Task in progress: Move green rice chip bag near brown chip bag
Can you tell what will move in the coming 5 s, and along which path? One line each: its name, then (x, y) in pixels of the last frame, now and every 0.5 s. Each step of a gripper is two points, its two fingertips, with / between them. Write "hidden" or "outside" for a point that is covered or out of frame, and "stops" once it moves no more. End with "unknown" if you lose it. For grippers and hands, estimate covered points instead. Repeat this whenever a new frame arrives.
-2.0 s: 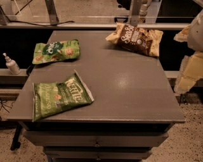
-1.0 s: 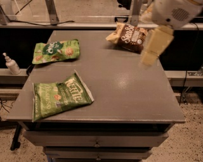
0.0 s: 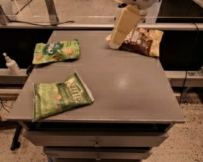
robot gripper: (114, 47)/(115, 1) (97, 49)/(99, 8) (80, 53)/(83, 20) (68, 56)/(72, 27) (57, 58)/(62, 33) (56, 58)/(62, 36) (56, 59)/(63, 38) (61, 51)/(64, 42) (66, 44)/(67, 41) (65, 44)/(66, 42) (63, 44)/(64, 41)

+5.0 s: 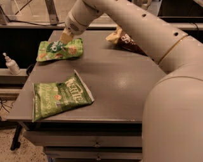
green rice chip bag: (60, 50) (60, 50) (60, 50) (60, 50) (60, 50) (60, 50) (61, 50) (64, 50) (68, 50) (79, 45) (99, 46)
robot gripper: (63, 44)/(64, 41) (55, 44)/(57, 39) (50, 47)/(54, 37) (55, 55)/(61, 36) (60, 59)/(66, 37) (64, 60)/(69, 41) (67, 58)/(70, 46) (70, 56)/(73, 48) (74, 53)/(76, 48) (85, 49)/(86, 44) (104, 51)/(106, 45)

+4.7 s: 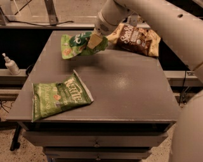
green rice chip bag: (84, 45) (106, 47) (127, 53) (145, 62) (154, 64) (155, 63) (145, 58) (139, 60) stops
robot gripper: (89, 48)/(91, 43) (111, 52)/(113, 46) (131, 59)/(132, 53) (149, 67)/(151, 61) (158, 70)/(159, 64) (157, 69)/(158, 62) (147, 64)/(149, 58) (135, 64)/(140, 54) (130, 66)/(139, 49) (136, 63)/(146, 43) (154, 54)/(165, 33)

